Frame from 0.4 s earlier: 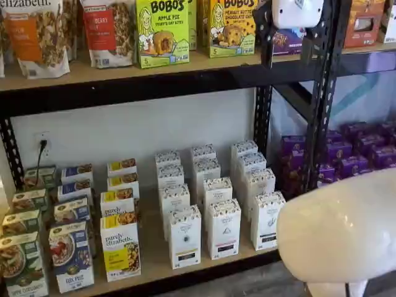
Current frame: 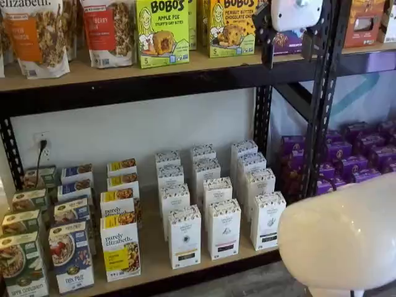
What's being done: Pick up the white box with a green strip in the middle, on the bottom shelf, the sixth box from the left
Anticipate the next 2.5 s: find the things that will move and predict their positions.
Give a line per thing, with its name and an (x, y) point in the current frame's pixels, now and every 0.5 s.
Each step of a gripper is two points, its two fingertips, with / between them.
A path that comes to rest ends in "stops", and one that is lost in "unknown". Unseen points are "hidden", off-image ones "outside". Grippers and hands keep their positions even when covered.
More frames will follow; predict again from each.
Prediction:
black two-finger gripper: (270, 69)/(309, 62) (265, 101)/(302, 94) (261, 150)/(292, 143) (256, 183)/(281, 177) (247, 204)/(272, 199) (242, 210)/(268, 206)

